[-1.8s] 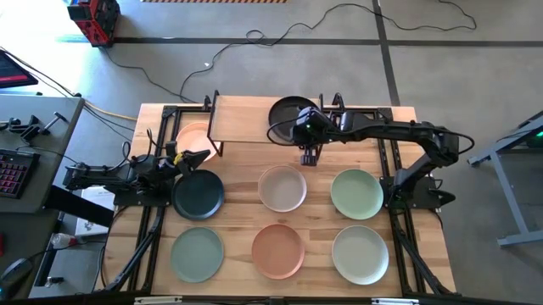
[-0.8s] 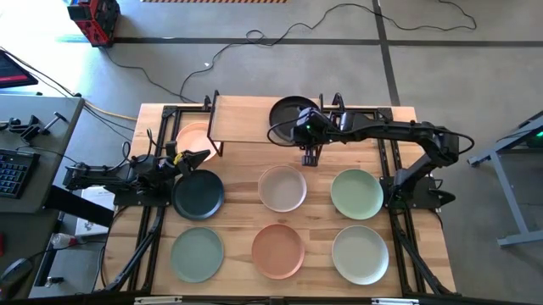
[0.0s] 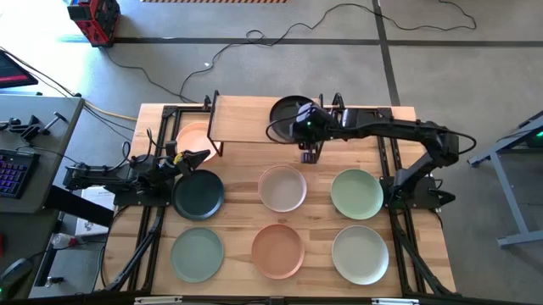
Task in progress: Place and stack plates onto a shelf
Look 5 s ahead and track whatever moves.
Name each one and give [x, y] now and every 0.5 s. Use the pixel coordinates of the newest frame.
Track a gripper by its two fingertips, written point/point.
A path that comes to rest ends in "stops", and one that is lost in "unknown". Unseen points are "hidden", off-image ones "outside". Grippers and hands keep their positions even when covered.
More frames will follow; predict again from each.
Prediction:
robot's left gripper: [210, 152]/[210, 153] [200, 141]/[200, 143] [200, 132]/[201, 135] [216, 151]/[217, 155] [213, 181]/[217, 183] [216, 195]/[221, 197] [215, 204]/[220, 207] [214, 207]/[219, 210] [214, 209]/[219, 212] [216, 213]/[216, 214] [214, 219]/[214, 219]
robot's right gripper: [293, 141]/[293, 135] [297, 127]/[297, 121] [311, 124]/[312, 119] [318, 132]/[319, 127] [314, 147]/[315, 142] [311, 156]/[313, 151] [307, 167]/[309, 162] [306, 173]/[309, 168] [306, 173]/[308, 168] [304, 172]/[306, 167] [299, 172]/[302, 167]

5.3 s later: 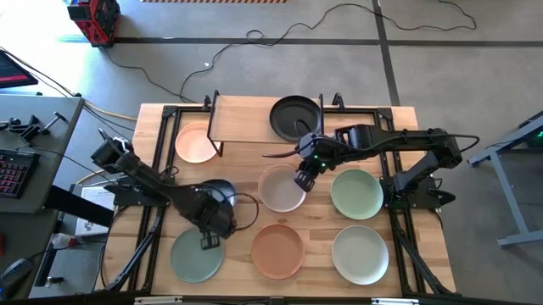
dark blue plate: [211, 203] [228, 201] [249, 181] [257, 164] [263, 156] [267, 151] stops
robot's left gripper: [212, 224]/[212, 224] [216, 224]/[216, 224] [230, 200]/[230, 200] [237, 180]/[237, 180] [245, 172]/[245, 172] [247, 169]/[247, 169] [251, 170]/[250, 171] [254, 172]/[254, 173] stops
robot's right gripper: [297, 171]/[300, 166] [293, 168]/[296, 163] [289, 161]/[294, 156] [289, 155]/[295, 150] [290, 147]/[296, 142] [293, 143]/[294, 142] [294, 142]/[294, 142] stops

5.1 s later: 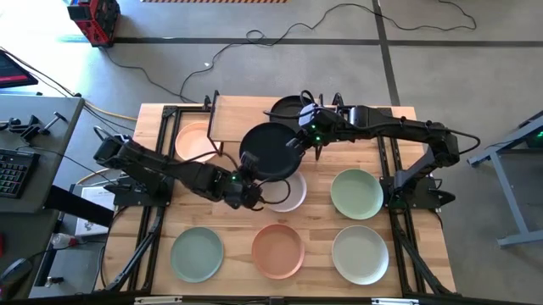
dark blue plate: [271, 152] [275, 143] [280, 134] [286, 126] [292, 119] [296, 113] [297, 112] [297, 113] [296, 115] stops
robot's left gripper: [258, 173]/[257, 176] [258, 171]/[257, 178] [258, 163]/[258, 170] [245, 147]/[246, 153] [221, 131]/[224, 137] [218, 126]/[222, 132] [217, 124]/[221, 130] [216, 122]/[220, 129] [214, 119]/[218, 125] [214, 119]/[218, 125] [203, 133]/[207, 138]
robot's right gripper: [294, 138]/[294, 138] [297, 135]/[297, 135] [303, 118]/[303, 118] [315, 97]/[315, 97] [312, 102]/[312, 102] [317, 103]/[317, 103] [317, 102]/[317, 102] [319, 101]/[319, 101] [315, 104]/[318, 102] [313, 106]/[316, 105] [305, 116]/[308, 114]

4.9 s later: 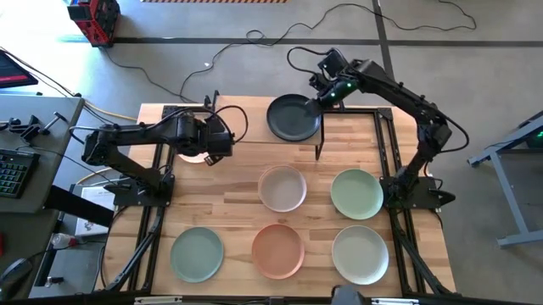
robot's left gripper: [202, 130]/[206, 135] [205, 149]/[209, 154] [217, 163]/[220, 169] [228, 164]/[229, 171] [235, 164]/[236, 171] stops
robot's right gripper: [305, 115]/[308, 113] [308, 127]/[309, 124] [320, 155]/[321, 151] [321, 181]/[323, 177] [325, 201]/[330, 198] [331, 211]/[336, 208] [338, 210]/[342, 208] [337, 213]/[341, 210] [338, 213]/[342, 210] [339, 209]/[340, 209] [337, 204]/[337, 204]

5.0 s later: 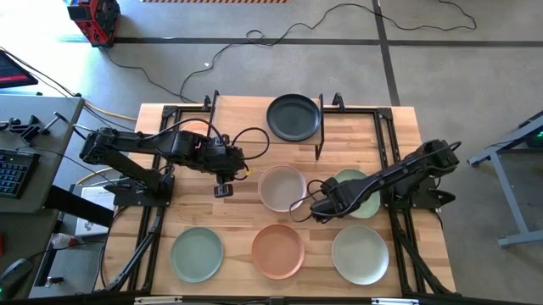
light green plate: [355, 194] [356, 176] [356, 153] [348, 111] [322, 74] [298, 76] [291, 99] [289, 113] stops
robot's left gripper: [236, 166]/[237, 173] [236, 166]/[237, 173] [236, 164]/[237, 171] [236, 155]/[237, 161] [234, 146]/[236, 152] stops
robot's right gripper: [337, 204]/[337, 204] [336, 192]/[336, 192] [337, 169]/[337, 169] [333, 132]/[333, 132] [314, 91]/[314, 91] [303, 98]/[303, 98] [304, 122]/[304, 122] [300, 132]/[300, 132] stops

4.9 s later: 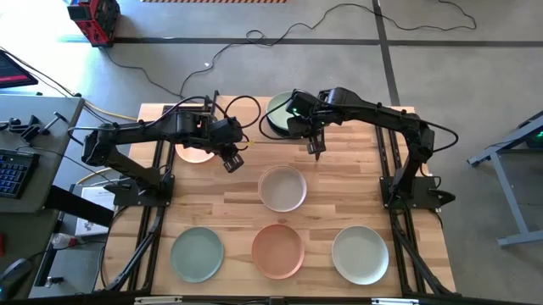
robot's left gripper: [233, 144]/[236, 149] [233, 144]/[236, 149] [233, 144]/[236, 149] [226, 150]/[229, 156] [215, 160]/[217, 167] [220, 168]/[221, 174] [220, 173]/[220, 179] stops
robot's right gripper: [302, 131]/[302, 131] [303, 132]/[302, 128] [307, 138]/[307, 134] [312, 168]/[313, 164] [315, 197]/[318, 193] [316, 232]/[320, 229] [320, 253]/[325, 252] [328, 264]/[333, 262] [334, 267]/[338, 266] [339, 266]/[343, 265] [339, 266]/[341, 266]

